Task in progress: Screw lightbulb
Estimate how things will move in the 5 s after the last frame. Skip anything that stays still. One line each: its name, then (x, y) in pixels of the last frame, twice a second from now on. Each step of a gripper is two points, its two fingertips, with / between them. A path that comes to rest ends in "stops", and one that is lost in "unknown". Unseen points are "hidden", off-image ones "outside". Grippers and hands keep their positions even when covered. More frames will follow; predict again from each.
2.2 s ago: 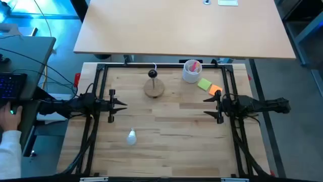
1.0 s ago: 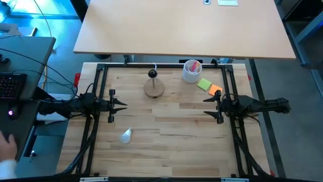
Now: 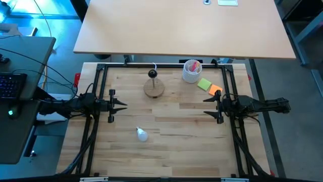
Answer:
white lightbulb: (142, 134) (144, 132) (146, 129) (148, 121) (148, 119) (148, 122) (148, 129) (149, 133) (150, 137) (152, 135) (154, 134)
robot's left gripper: (127, 105)/(127, 108) (127, 104)/(127, 107) (107, 92)/(107, 95) (132, 101)/(131, 104) (132, 119)/(132, 124) (133, 116)/(134, 121) (140, 123)/(140, 132) (146, 129)/(144, 138) (147, 132)/(146, 139) (147, 133)/(147, 136) (148, 132)/(148, 135)

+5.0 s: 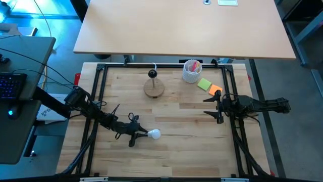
white lightbulb: (154, 134) (155, 137) (154, 141) (153, 147) (155, 149) (158, 149) (159, 148) (160, 144) (163, 136) (163, 129) (155, 122)
robot's left gripper: (148, 132)/(148, 135) (148, 132)/(148, 135) (147, 136)/(145, 144) (149, 140)/(147, 148) (154, 142)/(151, 150) (160, 144)/(156, 152) (159, 146)/(157, 151) (161, 141)/(160, 146) (164, 134)/(164, 139) (164, 127)/(164, 132) (155, 119)/(156, 124)

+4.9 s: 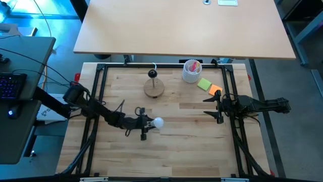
white lightbulb: (156, 123) (151, 117) (150, 115) (150, 115) (151, 114) (152, 111) (153, 108) (153, 110) (153, 114) (152, 120) (151, 120)
robot's left gripper: (157, 121)/(157, 126) (152, 116)/(153, 120) (153, 114)/(153, 119) (153, 115)/(153, 120) (153, 114)/(154, 119) (155, 108)/(155, 113) (155, 108)/(156, 113) (155, 109)/(156, 114) (155, 112)/(155, 117) (154, 119)/(154, 125) (154, 121)/(153, 126)
robot's right gripper: (203, 111)/(203, 101) (203, 111)/(203, 101) (203, 111)/(203, 101) (203, 111)/(203, 101) (209, 97)/(208, 91) (192, 103)/(193, 97) (175, 99)/(179, 92) (156, 109)/(158, 100) (147, 124)/(145, 114) (159, 132)/(156, 122) (152, 125)/(151, 114)

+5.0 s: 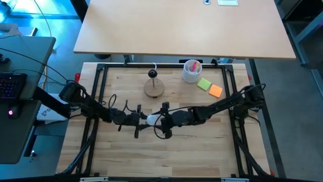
white lightbulb: (151, 120) (152, 121) (152, 121) (153, 120) (155, 119) (165, 113) (175, 100) (175, 98) (170, 103) (169, 105) (170, 106)
robot's left gripper: (154, 121)/(153, 126) (155, 122)/(154, 127) (155, 122)/(154, 127) (154, 122)/(153, 129) (153, 123)/(152, 130) (148, 118)/(149, 125) (151, 90)/(154, 96) (151, 76)/(154, 83) (153, 78)/(155, 83) (157, 85)/(157, 86) (156, 88)/(156, 88)
robot's right gripper: (152, 125)/(151, 114) (152, 127)/(149, 116) (152, 127)/(149, 117) (151, 125)/(150, 115) (154, 121)/(154, 111) (163, 121)/(165, 112) (173, 104)/(176, 94) (171, 101)/(176, 92) (166, 108)/(171, 98) stops

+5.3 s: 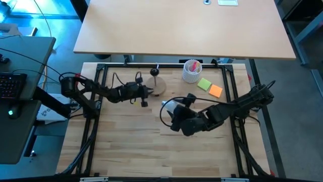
white lightbulb: (171, 106) (171, 106) (171, 106) (170, 104) (169, 101) (169, 99) (168, 96) (167, 95) (166, 96) stops
robot's left gripper: (153, 89)/(154, 91) (152, 75)/(155, 82) (156, 70)/(158, 78) (161, 81)/(162, 86) (164, 92)/(164, 97) (162, 90)/(163, 95) (162, 90)/(163, 95) (162, 89)/(163, 94) (162, 89)/(162, 94) (161, 88)/(161, 93) (162, 94)/(162, 98)
robot's right gripper: (168, 110)/(173, 100) (168, 110)/(174, 100) (168, 110)/(174, 100) (166, 111)/(171, 101) (168, 108)/(174, 98) (166, 103)/(172, 94) (165, 100)/(170, 91) (166, 101)/(167, 91) (164, 101)/(166, 91) (161, 101)/(168, 93) (160, 100)/(168, 95)

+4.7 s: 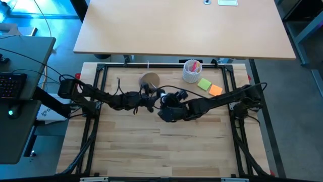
white lightbulb: (165, 97) (165, 99) (166, 99) (166, 98) (166, 98) (166, 98) (166, 97) (165, 99) (164, 119) (165, 144) (170, 144)
lamp with round wooden base: (151, 84) (152, 86) (153, 87) (153, 87) (155, 90) (158, 93) stops
robot's left gripper: (161, 90)/(162, 95) (162, 94)/(162, 98) (162, 93)/(163, 98) (162, 92)/(163, 98) (162, 94)/(163, 99) (162, 93)/(163, 98) (164, 96)/(165, 102) (164, 96)/(165, 101) (164, 95)/(165, 101) (160, 89)/(162, 95) (151, 86)/(152, 92)
robot's right gripper: (160, 101)/(168, 94) (160, 100)/(168, 95) (160, 102)/(168, 95) (161, 98)/(170, 94) (162, 96)/(171, 95) (160, 95)/(169, 93) (158, 95)/(167, 91) (157, 93)/(166, 89) (155, 90)/(164, 86) (166, 113)/(173, 105) (174, 134)/(178, 126)

